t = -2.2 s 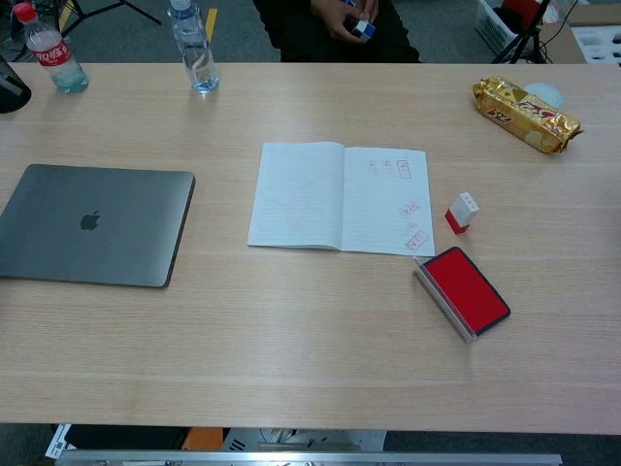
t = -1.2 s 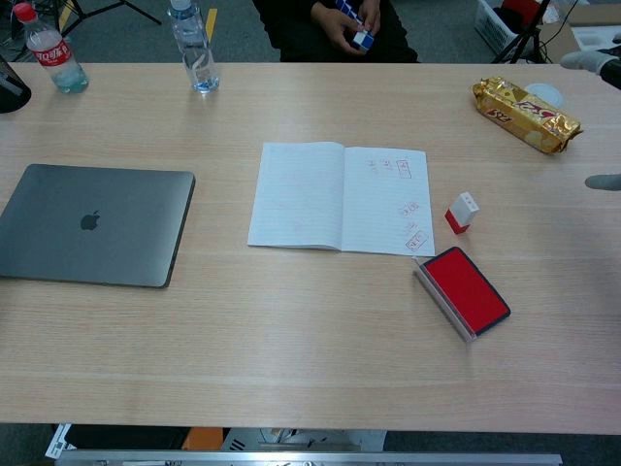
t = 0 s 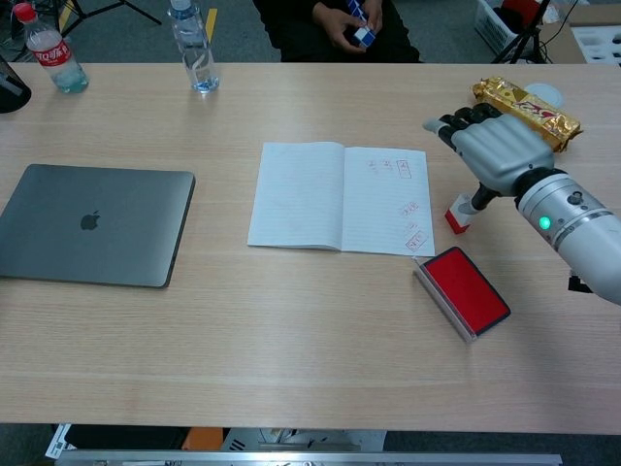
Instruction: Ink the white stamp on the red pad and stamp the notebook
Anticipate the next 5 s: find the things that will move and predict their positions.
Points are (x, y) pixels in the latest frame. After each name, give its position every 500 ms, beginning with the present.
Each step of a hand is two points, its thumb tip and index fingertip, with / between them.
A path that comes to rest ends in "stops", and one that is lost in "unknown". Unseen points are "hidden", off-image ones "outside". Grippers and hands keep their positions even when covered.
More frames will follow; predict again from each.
white stamp with red base: (462, 213) (465, 212) (470, 211) (473, 210) (473, 210) (473, 210) (473, 210) (472, 210) (472, 207) (471, 204) (470, 225)
blue and white snake puzzle: (359, 19) (359, 18) (358, 18) (357, 18) (356, 17) (355, 16) (353, 13) (352, 9) hidden hidden hidden
five-fingered robot hand: (460, 208)/(424, 125) (466, 212)/(431, 132) (478, 212)/(443, 134) (483, 218)/(449, 147) (483, 218)/(464, 175) (483, 214)/(475, 193) (481, 212)/(475, 196) (478, 210)/(474, 196) (479, 208)/(476, 193) (479, 205)/(476, 191) (479, 225)/(473, 211)
human hand on the left: (364, 23)/(365, 50) (362, 22)/(361, 51) (360, 20)/(359, 50) (358, 21)/(358, 51) (357, 21)/(361, 49) (358, 18)/(360, 45) (354, 11)/(350, 32) (345, 10)/(343, 16) outside outside outside
human hand on the right: (371, 23)/(376, 33) (369, 23)/(374, 33) (367, 21)/(372, 33) (366, 21)/(372, 34) (365, 20)/(370, 33) (363, 17)/(369, 29) (362, 9)/(364, 19) (363, 4)/(361, 12) outside outside (352, 2)/(361, 6)

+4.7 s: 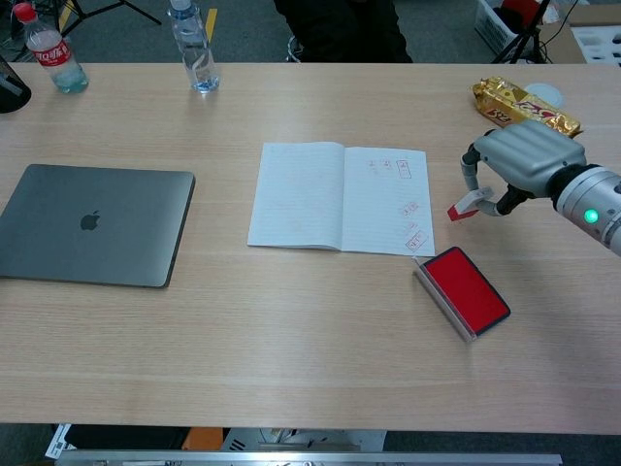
white stamp with red base: (470, 203) (470, 240) (465, 259) (460, 266) (460, 269) (461, 269) (467, 248) (437, 214) (395, 215) (383, 224) (381, 228)
blue and white snake puzzle: hidden hidden (179, 34) (186, 28) (187, 27) (192, 27) (200, 28) (193, 35) (215, 19) (207, 10) hidden
five-fingered robot hand: (477, 204)/(475, 190) (479, 239)/(473, 225) (473, 258)/(466, 246) (467, 265)/(460, 254) (466, 269)/(459, 257) (467, 270)/(460, 258) (474, 249)/(468, 236) (444, 214)/(439, 202) (402, 215)/(396, 204) (388, 223)/(381, 213) (385, 227)/(378, 217)
human hand on the left: outside outside (244, 15)/(235, 16) (228, 12)/(219, 19) (217, 16)/(209, 24) (219, 23)/(210, 30) (228, 22)/(216, 23) (216, 14)/(208, 18) outside outside outside
human hand on the right: outside (352, 2)/(361, 6) (346, 2)/(354, 6) (319, 3)/(326, 8) outside outside outside outside (388, 3)/(391, 9) (385, 3)/(391, 6) (371, 11)/(382, 20)

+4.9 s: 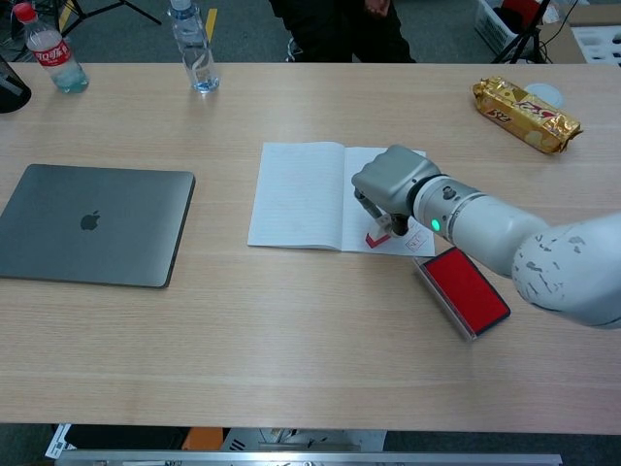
white stamp with red base: (381, 228) (381, 230) (380, 231) (386, 210) (383, 210) (379, 215) (379, 217) (379, 217) (389, 195) (390, 193) (387, 199)
blue and white snake puzzle: hidden (401, 35) (390, 43) (395, 34) (400, 31) (403, 31) (404, 35) (403, 32) (404, 36) (406, 37) (405, 24)
five-fingered robot hand: (385, 226)/(378, 217) (384, 229)/(378, 220) (383, 231)/(377, 221) (392, 210)/(385, 199) (389, 210)/(382, 199) (385, 215)/(378, 205) (385, 217)/(378, 207) (383, 217)/(377, 208) (394, 196)/(388, 184) (395, 195)/(389, 182) (393, 200)/(386, 187)
human hand on the left: outside (371, 11)/(368, 30) (367, 16)/(362, 37) (364, 26)/(358, 43) (364, 28)/(359, 45) (364, 27)/(359, 44) (363, 23)/(365, 44) (361, 23)/(362, 45) (361, 20)/(365, 44) (367, 16)/(366, 45) (365, 21)/(360, 49)
human hand on the right: (369, 9)/(380, 16) (380, 22)/(391, 38) (371, 25)/(379, 39) stops

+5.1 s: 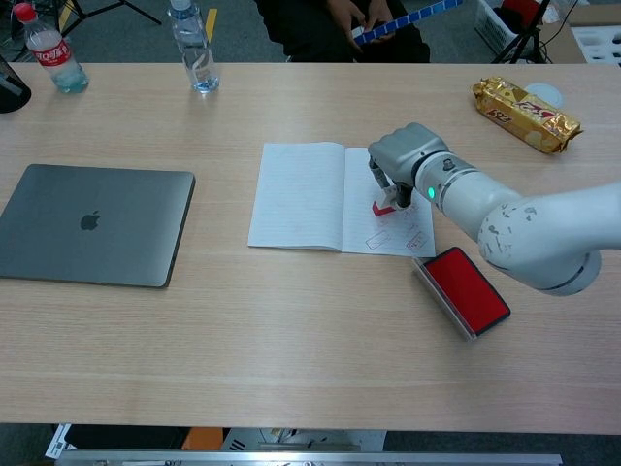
white stamp with red base: (386, 200) (384, 200) (383, 200) (382, 199) (385, 193) (434, 191) (462, 207) (475, 220) stops
blue and white snake puzzle: (405, 20) (405, 24) (405, 21) (405, 20) (409, 30) (409, 38) (410, 41) (401, 41) (385, 40) (393, 38) (400, 41)
five-fingered robot hand: (392, 201)/(385, 188) (389, 202)/(382, 189) (388, 202)/(381, 189) (387, 202)/(380, 189) (389, 196)/(383, 183) (440, 193)/(433, 180) (468, 210)/(461, 196) (480, 223)/(472, 208) (480, 224)/(470, 207) (479, 220)/(467, 198) (481, 218)/(469, 199)
human hand on the left: (364, 22)/(358, 49) (364, 20)/(362, 49) (365, 20)/(362, 49) (365, 17)/(365, 49) (359, 20)/(358, 43) (361, 24)/(358, 42) (364, 25)/(360, 43) (367, 22)/(363, 42) (369, 19)/(362, 37) stops
human hand on the right: (369, 28)/(375, 42) (370, 29)/(376, 42) (370, 27)/(375, 42) (373, 26)/(375, 40) (374, 25)/(381, 44) (375, 27)/(382, 43) (379, 26)/(385, 43) (379, 23)/(383, 44) (374, 18)/(378, 43) stops

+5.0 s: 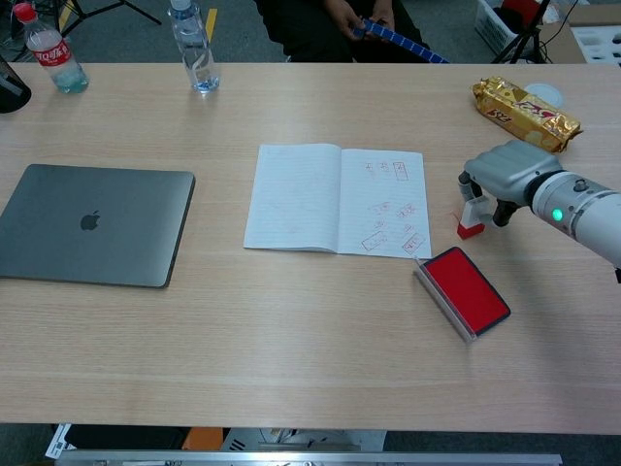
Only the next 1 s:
five-fingered robot hand: (481, 218)/(469, 199) (487, 212)/(477, 199) (557, 173)/(551, 160)

